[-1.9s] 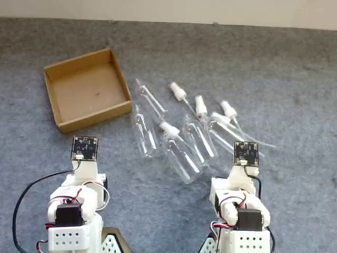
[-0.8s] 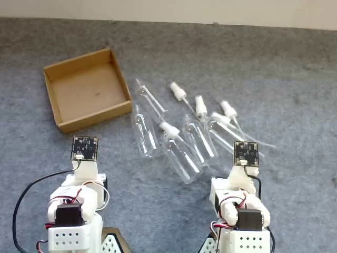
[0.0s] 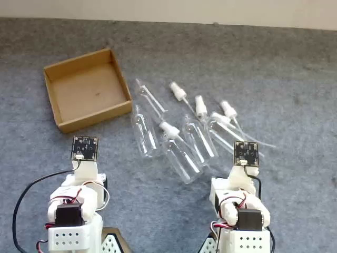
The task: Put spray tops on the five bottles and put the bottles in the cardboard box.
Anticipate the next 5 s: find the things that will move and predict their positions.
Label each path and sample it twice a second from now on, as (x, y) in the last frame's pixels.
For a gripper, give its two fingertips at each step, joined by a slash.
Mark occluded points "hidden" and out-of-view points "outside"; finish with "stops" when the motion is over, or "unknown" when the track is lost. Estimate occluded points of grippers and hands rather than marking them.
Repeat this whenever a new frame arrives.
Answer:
left gripper: (93, 172)/(97, 172) (93, 172)/(97, 172) (93, 172)/(97, 172) (93, 172)/(97, 172) (93, 172)/(97, 172) (93, 172)/(97, 172) (89, 158)/(98, 159) (94, 151)/(106, 153) (112, 136)/(131, 138) (126, 132)/(158, 129) (130, 134)/(159, 131)
right gripper: (229, 178)/(233, 178) (229, 178)/(233, 178) (229, 178)/(233, 178) (229, 178)/(233, 178) (229, 178)/(233, 178) (229, 172)/(233, 172) (235, 173)/(239, 174) stops

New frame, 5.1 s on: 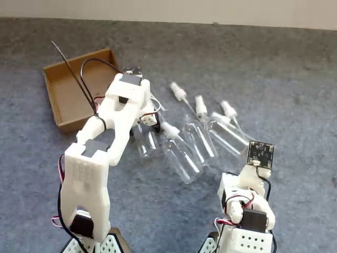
clear plastic bottle: (144, 133) (141, 134) (138, 134) (134, 111) (120, 124) (119, 140) (126, 146) (135, 147) stops
left gripper: (131, 135)/(158, 132) (128, 139)/(156, 138) (127, 140)/(150, 140) (123, 114)/(148, 116) (111, 125)/(139, 131) (109, 141)/(136, 149) (117, 138)/(144, 146) (127, 139)/(156, 150) stops
right gripper: (236, 173)/(240, 174) (236, 173)/(240, 174) (236, 173)/(240, 174) (235, 171)/(239, 171) (233, 169)/(237, 168) (235, 163)/(244, 160) (247, 148)/(265, 142) (257, 136)/(279, 133) (245, 129)/(265, 124) (233, 123)/(252, 116) (225, 114)/(242, 106)

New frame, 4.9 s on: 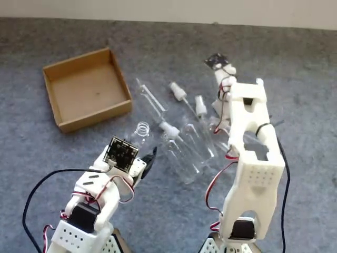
clear plastic bottle: (135, 145) (137, 147) (140, 149) (141, 149) (156, 151) (177, 161) (190, 175) (190, 175) (190, 175) (183, 167) (178, 161)
white spray top with tube: hidden hidden hidden hidden (297, 37) (290, 79) (253, 99) (239, 109) (225, 119) (211, 119) (196, 123)
white spray top with tube: (231, 128) (228, 122) (225, 115) (229, 120) (233, 125) stops
left gripper: (126, 137)/(156, 147) (128, 138)/(158, 149) (131, 139)/(160, 151) (132, 140)/(161, 151) (146, 142)/(175, 154) (165, 148)/(196, 166) (180, 162)/(208, 185) (179, 162)/(208, 185) (179, 163)/(207, 185) (173, 154)/(202, 177) (168, 147)/(197, 170)
right gripper: (223, 118)/(241, 109) (232, 98)/(247, 91) (240, 77)/(253, 73) (253, 47)/(266, 45) (277, 23)/(300, 24) (280, 62)/(310, 66) (242, 88)/(269, 91) (228, 99)/(255, 100) (214, 111)/(242, 109) (200, 112)/(225, 109) (186, 117)/(208, 114)

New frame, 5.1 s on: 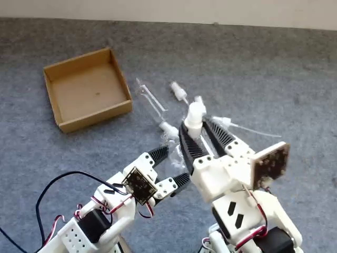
clear plastic bottle: (178, 161) (178, 161) (172, 154) (156, 141) (134, 122) (136, 118) (153, 129) (158, 134) (155, 134) (124, 120) (101, 95)
white spray top with tube: (193, 126) (188, 142) (180, 137) (160, 121) (131, 106) (131, 105) (152, 114) (155, 122) (149, 126) (115, 108) (91, 79)
left gripper: (168, 147)/(197, 170) (169, 147)/(200, 166) (161, 142)/(191, 159) (143, 131)/(176, 141) (117, 114)/(155, 115) (119, 111)/(158, 112) (138, 120)/(175, 127) (143, 125)/(180, 133) (140, 125)/(178, 132) (107, 114)/(144, 114) (86, 92)/(119, 91)
right gripper: (183, 121)/(204, 118) (178, 145)/(200, 135) (183, 153)/(205, 138) (180, 159)/(190, 152) (169, 156)/(174, 153) (152, 161)/(155, 158) (144, 167)/(147, 163) (152, 159)/(156, 156) (156, 153)/(160, 150) (159, 148)/(162, 146) (159, 147)/(162, 145)

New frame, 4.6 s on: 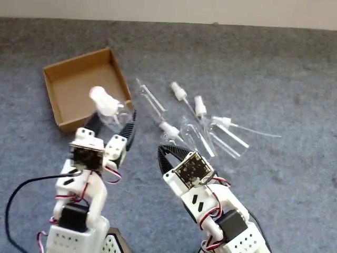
clear plastic bottle: (116, 116) (97, 90) (83, 66) (90, 54) (99, 56) (102, 55) (102, 54) (101, 54) (99, 57) (101, 59) (104, 61)
white spray top with tube: (106, 103) (87, 73) (74, 46) (83, 33) (94, 35) (96, 34) (96, 33) (96, 33) (92, 36) (95, 38) (97, 40)
left gripper: (98, 111)/(135, 110) (82, 88)/(115, 86) (71, 67)/(99, 65) (79, 55)/(104, 52) (88, 57)/(110, 54) (91, 55)/(112, 52) (91, 55)/(112, 52) (90, 55)/(112, 51) (88, 56)/(112, 53) (87, 63)/(115, 61) (86, 71)/(118, 68)

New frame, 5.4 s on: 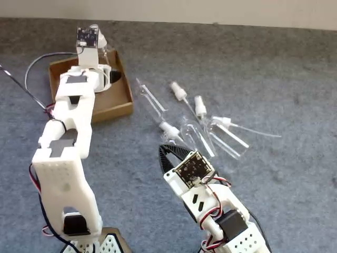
clear plastic bottle: (181, 158) (181, 158) (181, 158) (181, 158) (181, 158) (181, 158) (181, 158) (181, 158) (181, 158) (173, 161) (161, 166)
left gripper: (86, 76)/(121, 74) (75, 93)/(110, 91) (66, 105)/(96, 104) (70, 106)/(79, 105) (79, 106)/(86, 105) (91, 108)/(96, 107) (120, 115)/(124, 115) (148, 136)/(162, 134) (147, 152)/(183, 144) (146, 162)/(186, 154) (145, 163)/(172, 160)
right gripper: (160, 147)/(163, 145) (160, 147)/(163, 145) (160, 147)/(163, 145) (160, 147)/(163, 145) (160, 147)/(163, 145) (167, 147)/(170, 145) (205, 145)/(209, 143) (230, 151)/(234, 150) stops

